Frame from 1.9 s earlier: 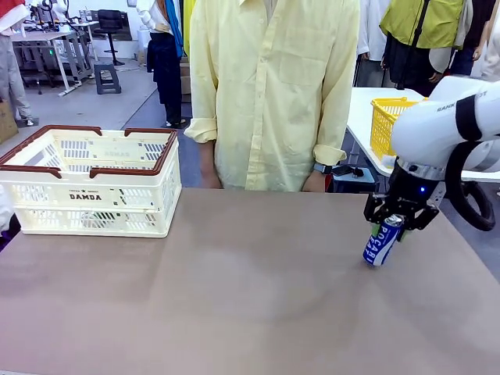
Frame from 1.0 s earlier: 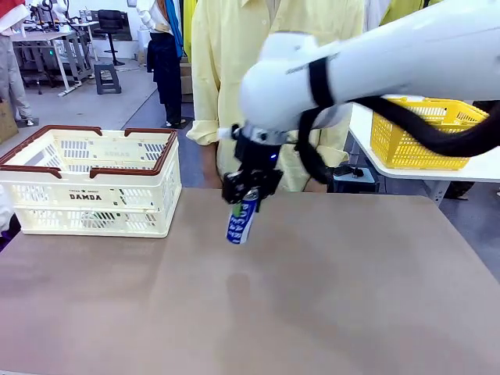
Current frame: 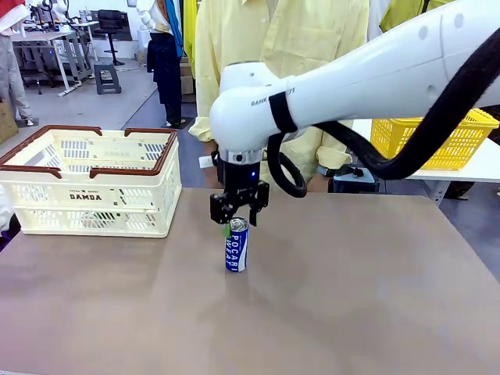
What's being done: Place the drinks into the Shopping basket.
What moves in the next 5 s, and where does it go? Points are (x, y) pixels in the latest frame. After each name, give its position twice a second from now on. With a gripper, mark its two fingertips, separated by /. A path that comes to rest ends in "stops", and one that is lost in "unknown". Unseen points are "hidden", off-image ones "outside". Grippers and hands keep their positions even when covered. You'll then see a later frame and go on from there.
robot's left gripper: outside outside outside outside outside (81, 117)/(64, 133) (227, 176)/(192, 166) (263, 235)/(224, 225) (252, 227)/(212, 219) (267, 222)/(226, 224) (265, 227)/(226, 229)
robot's right gripper: (253, 227)/(226, 236) (343, 167)/(308, 153) outside outside outside stops

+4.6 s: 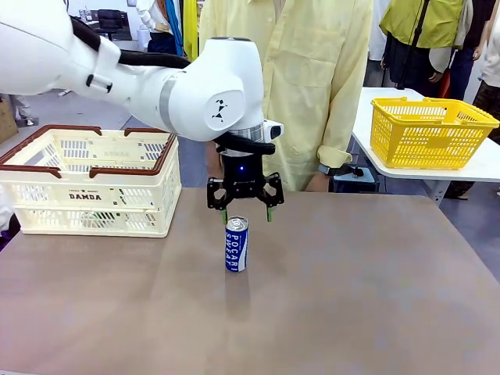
blue Pocari Sweat can: (237, 245) (237, 245) (237, 245) (237, 245) (234, 236) (194, 184) (132, 119) (126, 130) (138, 163) (137, 177) (135, 187)
robot's left gripper: (270, 220)/(229, 222) (263, 230)/(224, 232) (258, 241)/(220, 242) (256, 243)/(225, 244) (249, 241)/(227, 241) (225, 192)/(200, 192) (126, 97)/(98, 97) (143, 142)/(121, 145) (152, 164)/(132, 166) (136, 179)/(116, 181) (134, 183)/(114, 185)

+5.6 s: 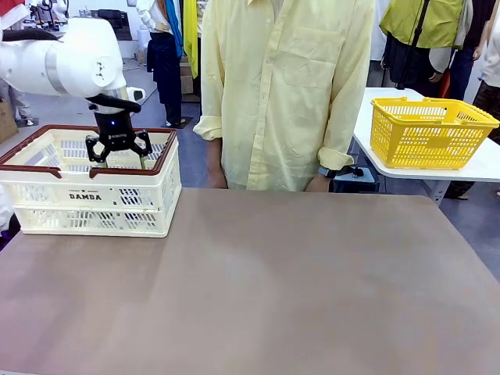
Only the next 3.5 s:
robot's left gripper: (141, 171)/(109, 175) (135, 137)/(96, 151) (109, 187)/(89, 202) (108, 188)/(89, 204) (108, 188)/(89, 204) (97, 194)/(82, 211) (34, 129)/(21, 162) outside

